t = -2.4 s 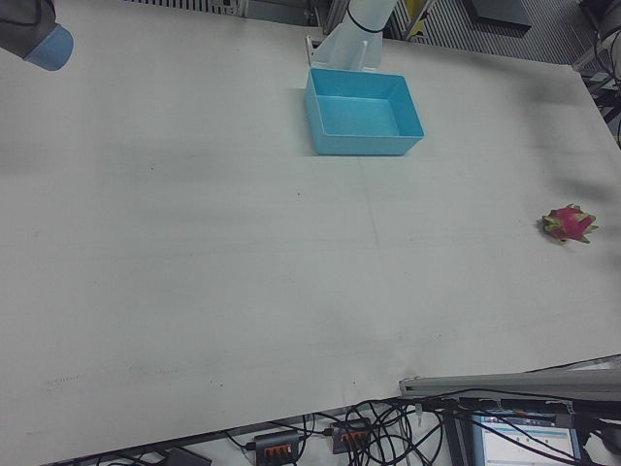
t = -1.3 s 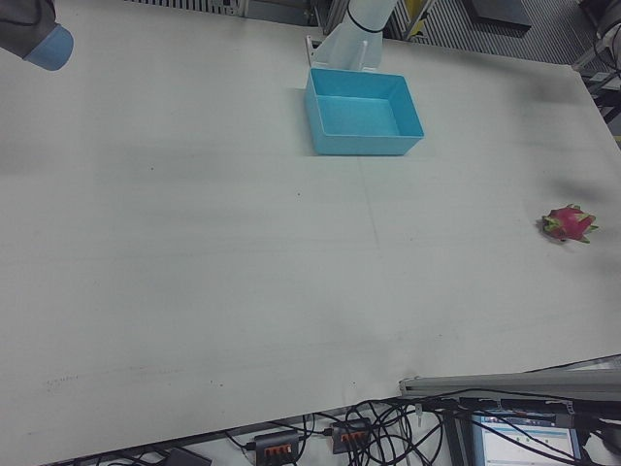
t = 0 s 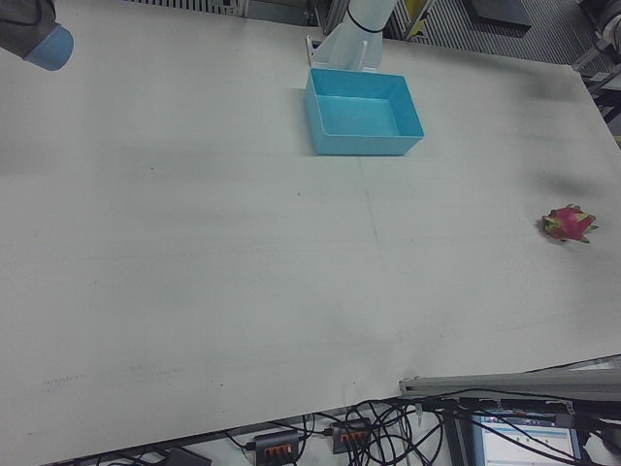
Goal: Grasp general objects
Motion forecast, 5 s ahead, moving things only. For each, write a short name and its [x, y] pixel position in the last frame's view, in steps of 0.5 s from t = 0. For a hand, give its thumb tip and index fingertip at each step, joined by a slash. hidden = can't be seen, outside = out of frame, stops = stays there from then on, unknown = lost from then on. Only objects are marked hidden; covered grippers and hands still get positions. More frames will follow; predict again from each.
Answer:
white robot hand: outside outside [610, 178]/[619, 226] [603, 184]/[619, 234] [594, 187]/[613, 239] [585, 188]/[602, 242] [576, 188]/[591, 245] [565, 189]/[576, 245] [553, 189]/[561, 245] [552, 194]/[562, 248] [553, 199]/[564, 248]

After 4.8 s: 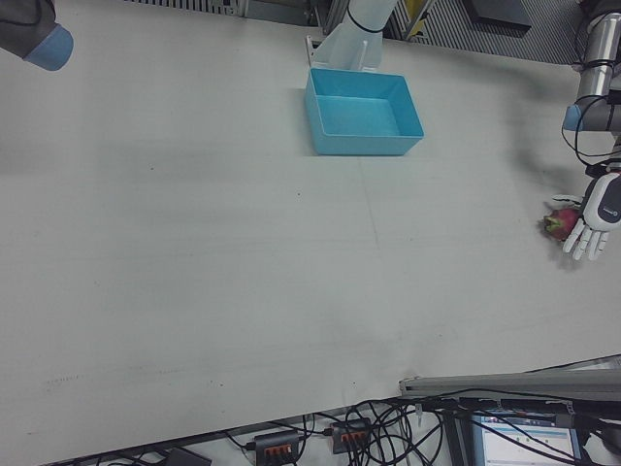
pink dragon fruit: [569, 223] [570, 222] [572, 221] [573, 215] [571, 202] [560, 176] [542, 150] [496, 120] [450, 90] [414, 70] [394, 68]
white robot hand: [553, 197]/[565, 250] [554, 202]/[564, 246] [555, 206]/[563, 241] [556, 202]/[564, 234] [555, 188]/[562, 220] [546, 160]/[547, 192] [532, 131]/[526, 162] [492, 100]/[478, 130] [453, 69]/[430, 98] [421, 50]/[392, 76] [402, 47]/[373, 73]

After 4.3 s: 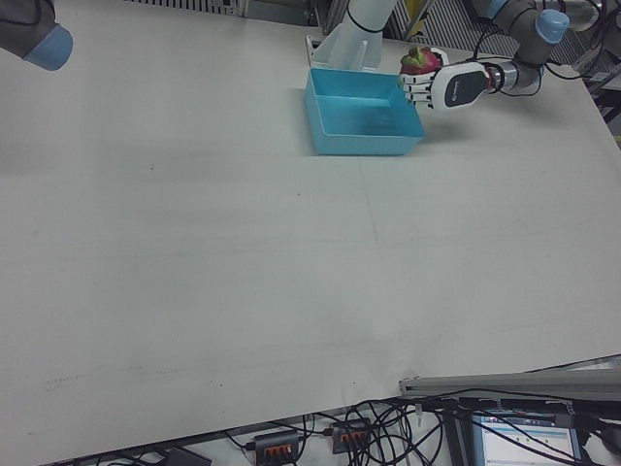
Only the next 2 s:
pink dragon fruit: [421, 71] [402, 69] [382, 67] [364, 77] [353, 117]
white robot hand: [428, 50]/[400, 78] [409, 48]/[380, 74] [390, 46]/[361, 71] [374, 43]/[346, 68] [374, 40]/[347, 66]

